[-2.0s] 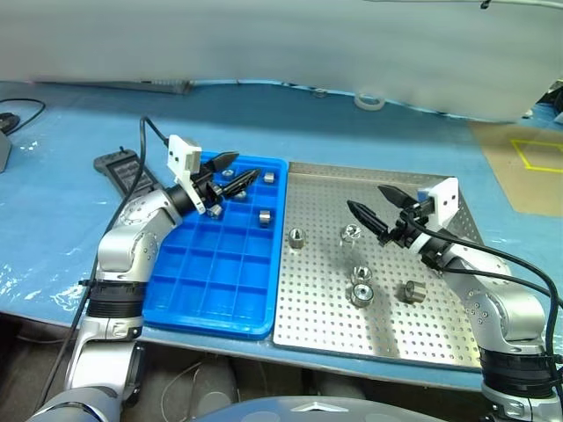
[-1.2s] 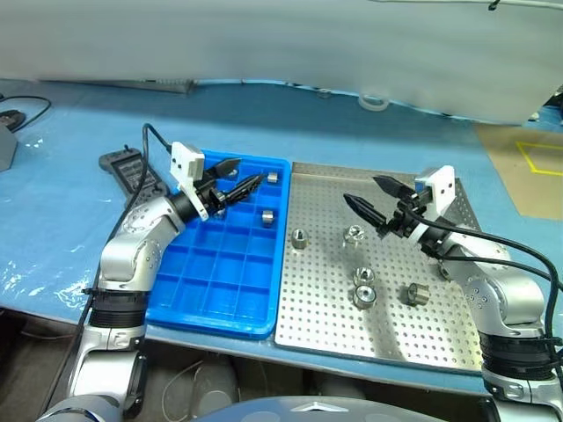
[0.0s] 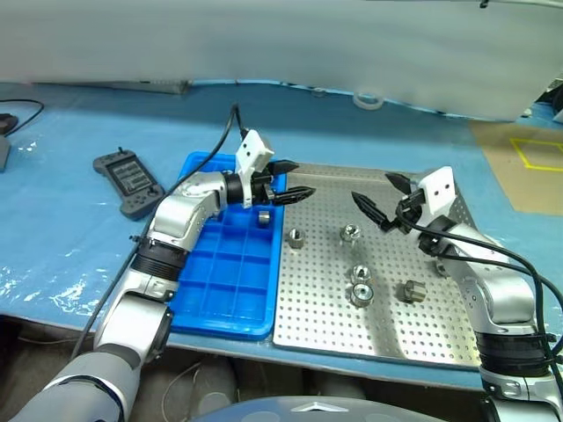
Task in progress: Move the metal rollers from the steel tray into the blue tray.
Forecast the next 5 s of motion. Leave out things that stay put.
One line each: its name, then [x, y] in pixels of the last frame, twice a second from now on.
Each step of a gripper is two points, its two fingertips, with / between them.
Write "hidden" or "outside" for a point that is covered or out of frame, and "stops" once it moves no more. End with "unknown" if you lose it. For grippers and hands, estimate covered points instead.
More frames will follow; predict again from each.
metal roller: [350, 234] [350, 232] [336, 226] [326, 224] [317, 218] [252, 195] [190, 229] [194, 219] [209, 210] [215, 219] [203, 224]
metal roller: [361, 274] [360, 274] [348, 267] [340, 263] [335, 261] [348, 267] [389, 288] [395, 293] [393, 291] [389, 289] [380, 283]
metal roller: [362, 295] [362, 294] [350, 287] [344, 283] [339, 281] [350, 287] [388, 309] [393, 312] [392, 312] [388, 309] [379, 303]
metal roller: [296, 238] [296, 238] [283, 237] [276, 237] [270, 238] [281, 237] [324, 243] [332, 244] [330, 243] [326, 242] [316, 239]
metal roller: [414, 291] [415, 289] [401, 278] [392, 272] [387, 267] [400, 277] [444, 313] [449, 320] [449, 319] [445, 315] [436, 306]
left gripper: [299, 165]/[316, 190] [342, 189]/[357, 214] [341, 215]/[353, 238] [334, 220]/[342, 233] [326, 216]/[335, 227] [263, 187]/[272, 204] [199, 217]/[213, 229] [201, 209]/[215, 216] [213, 199]/[229, 207] [223, 189]/[248, 205] [290, 180]/[302, 208]
right gripper: [351, 192]/[384, 173] [387, 191]/[427, 181] [417, 202]/[465, 199] [415, 209]/[464, 208] [404, 203]/[452, 197] [343, 200]/[369, 170] [281, 216]/[287, 178] [281, 224]/[284, 187] [281, 222]/[287, 186] [292, 221]/[300, 185] [339, 216]/[362, 186]

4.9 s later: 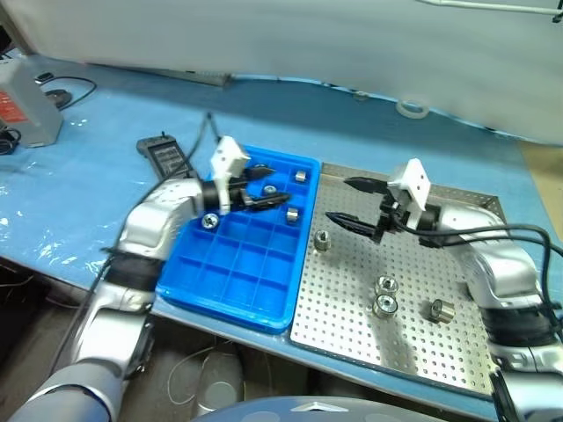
metal roller: [210, 222] [175, 235] [156, 249] [141, 258] [133, 264] [135, 263] [140, 261] [139, 262] hidden hidden hidden
metal roller: [386, 287] [356, 271] [341, 263] [328, 261] [317, 261] [318, 262] [320, 259] [320, 235] [310, 210] [317, 217] [320, 218]
metal roller: [384, 306] [358, 290] [344, 282] [333, 277] [326, 275] [327, 275] [331, 270] [334, 243] [327, 215] [335, 223] [340, 223]
metal roller: [322, 240] [290, 236] [276, 237] [264, 239] [258, 239] [260, 239] [263, 238] [263, 237] [284, 237] [301, 238] [303, 238]
metal roller: [442, 311] [410, 285] [393, 273] [380, 264] [374, 261] [375, 262] [378, 260] [378, 259] [404, 276] [421, 286] [423, 288]
left gripper: [275, 170]/[291, 196] [347, 222]/[347, 257] [361, 244]/[340, 277] [346, 259]/[327, 281] [327, 256]/[315, 273] [327, 256]/[316, 274] [329, 253]/[322, 270] [330, 231]/[325, 246] [321, 206]/[318, 222] [328, 214]/[322, 231] [333, 215]/[324, 232]
right gripper: [325, 214]/[344, 180] [396, 227]/[436, 207] [403, 237]/[449, 220] [402, 244]/[449, 227] [398, 244]/[445, 227] [393, 243]/[438, 225] [392, 243]/[436, 225] [380, 234]/[422, 212] [341, 232]/[369, 203] [324, 230]/[349, 201] [326, 228]/[340, 209]

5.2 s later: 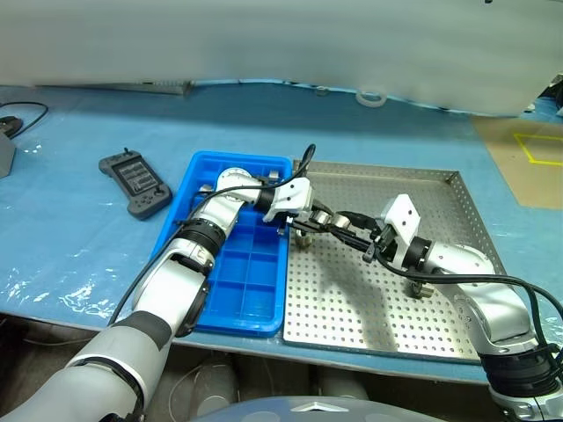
metal roller: hidden hidden [190, 232] [193, 229] [196, 226] [194, 226] [196, 226] [182, 230] [174, 235] stops
metal roller: [321, 217] [278, 201] [226, 194] [188, 234] [150, 273] [173, 283] [172, 282] hidden hidden hidden hidden
metal roller: [340, 222] [344, 213] [344, 205] [332, 197] [320, 189] [317, 190] [320, 190] [352, 200] [356, 220] [350, 229] [348, 223]
metal roller: [303, 238] [304, 238] [306, 238] [308, 238] [311, 239] [308, 239] [308, 238] [296, 237] stops
metal roller: [422, 288] [424, 290] [426, 294] [427, 299] [428, 303] [425, 302] [425, 302] [414, 291] [407, 285] stops
left gripper: [334, 215]/[325, 231] [288, 196]/[282, 215] [233, 186]/[233, 206] [195, 226]/[200, 242] [157, 266]/[168, 279] [174, 247]/[189, 268] [200, 182]/[220, 210] [308, 182]/[321, 205] [349, 201]/[359, 215] [350, 212]/[361, 224] [348, 210]/[358, 221]
right gripper: [327, 227]/[337, 213] [330, 217]/[341, 204] [332, 207]/[343, 196] [319, 199]/[332, 188] [307, 190]/[320, 180] [304, 192]/[318, 181] [308, 192]/[321, 181] [338, 201]/[352, 191] [342, 222]/[356, 208] [336, 232]/[349, 216] [335, 229]/[345, 211]

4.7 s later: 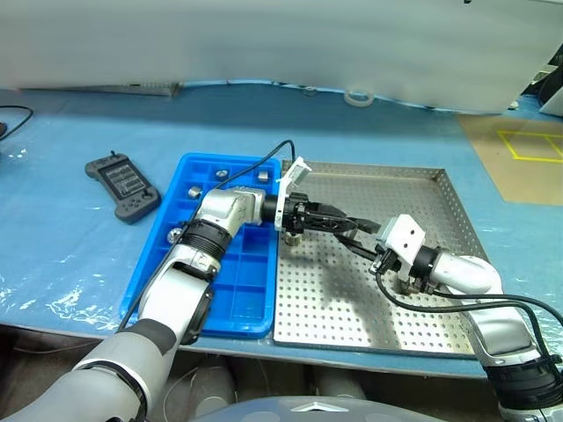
metal roller: [176, 236] [175, 237] [174, 238] [174, 238] [174, 238] [173, 238] [174, 238] [175, 238] [184, 234] [193, 229] [200, 225]
metal roller: [348, 231] [347, 218] [346, 205] [345, 199] [346, 200] [347, 200] [335, 197] [334, 195] [267, 200] [203, 216] [201, 249]
metal roller: [293, 237] [293, 237] [292, 237] [293, 236] [293, 236] [292, 236] [292, 236] [293, 236] [300, 237] [307, 237] [314, 240]
metal roller: [411, 285] [410, 284] [410, 283] [411, 283] [411, 283] [412, 283] [411, 283] [413, 284] [420, 291] [427, 296] [432, 306]
left gripper: [347, 215]/[358, 226] [349, 208]/[358, 217] [351, 201]/[357, 208] [355, 203]/[361, 209] [357, 197]/[362, 203] [360, 193]/[365, 198] [348, 191]/[354, 195] [345, 188]/[350, 193] [275, 189]/[283, 203] [211, 203]/[219, 222] [205, 237]/[216, 253]
right gripper: [334, 234]/[347, 218] [335, 225]/[344, 206] [336, 216]/[341, 195] [337, 211]/[342, 189] [337, 210]/[344, 189] [338, 208]/[347, 188] [326, 207]/[335, 184] [320, 206]/[337, 181] [313, 213]/[329, 193] [306, 211]/[320, 194] [294, 214]/[304, 194]

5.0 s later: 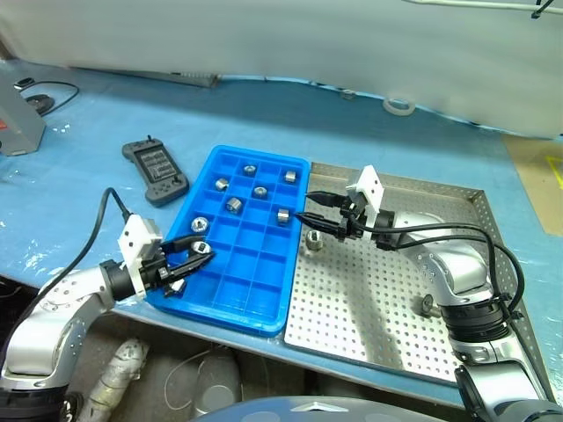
metal roller: [200, 225] [197, 223] [194, 225] [193, 226] hidden [189, 228] [193, 226] [194, 225] [195, 225] [203, 222] [212, 218]
metal roller: [177, 285] [173, 282] [170, 284] [169, 285] [152, 299] [163, 291] [169, 285] [170, 284] [170, 285] [177, 280] [185, 273]
metal roller: [201, 249] [203, 247] [208, 257] [208, 254] [189, 263] [201, 259] [208, 255] [209, 254] [209, 255] [216, 252] [224, 248]
metal roller: [314, 240] [311, 238] [306, 237] [305, 237] [288, 235] [300, 238] [306, 240] [288, 231] [266, 220] [255, 222] [258, 235]
metal roller: [432, 306] [428, 302] [423, 300] [424, 298] [403, 284] [416, 295] hidden hidden hidden hidden hidden
left gripper: [205, 237]/[216, 253] [206, 238]/[217, 250] [209, 232]/[230, 254] [268, 186]/[281, 214] [282, 190]/[289, 220] [237, 208]/[244, 238] [224, 211]/[235, 243] [207, 203]/[220, 235] [185, 193]/[199, 224] [173, 193]/[191, 224] [202, 200]/[219, 229]
right gripper: [294, 214]/[304, 194] [299, 211]/[311, 191] [300, 209]/[313, 190] [333, 208]/[348, 192] [328, 228]/[344, 210] [309, 243]/[321, 223] [295, 246]/[304, 227] [277, 238]/[286, 220] [258, 228]/[266, 211] [249, 230]/[255, 210] [272, 231]/[277, 206]

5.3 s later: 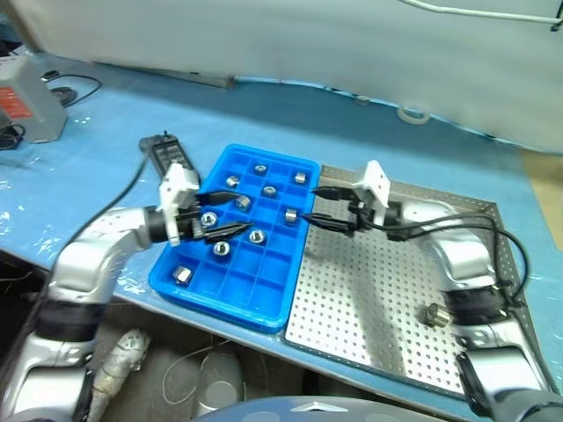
metal roller: [208, 220] hidden hidden hidden hidden hidden hidden hidden [197, 228] [218, 218] [220, 216]
metal roller: [182, 275] hidden hidden hidden hidden hidden hidden hidden [172, 287] [191, 272] [193, 272]
metal roller: [222, 249] hidden hidden [191, 265] [190, 266] [190, 266] [190, 266] [191, 266] [211, 257] [230, 248] [230, 246]
metal roller: [257, 236] [228, 242] [224, 244] [227, 245] [227, 245] [227, 245] [226, 245] [228, 245] [250, 241] [268, 236] [269, 236]
metal roller: [439, 316] [406, 287] [403, 280] [403, 278] [398, 273] [400, 272] [395, 270] [376, 241] [307, 210] [302, 241] [290, 256]
left gripper: [244, 195]/[252, 225] [296, 205]/[302, 235] [306, 210]/[311, 241] [302, 211]/[308, 242] [301, 211]/[307, 241] [299, 211]/[305, 241] [293, 212]/[301, 242] [279, 209]/[288, 238] [220, 217]/[236, 245] [203, 233]/[223, 259] [201, 228]/[221, 254]
right gripper: [301, 215]/[310, 191] [370, 263]/[390, 244] [394, 271]/[420, 255] [399, 270]/[426, 255] [395, 271]/[418, 255] [387, 273]/[405, 258] [370, 263]/[385, 252] [347, 236]/[360, 224] [281, 215]/[288, 198] [274, 250]/[277, 234] [264, 259]/[269, 248]

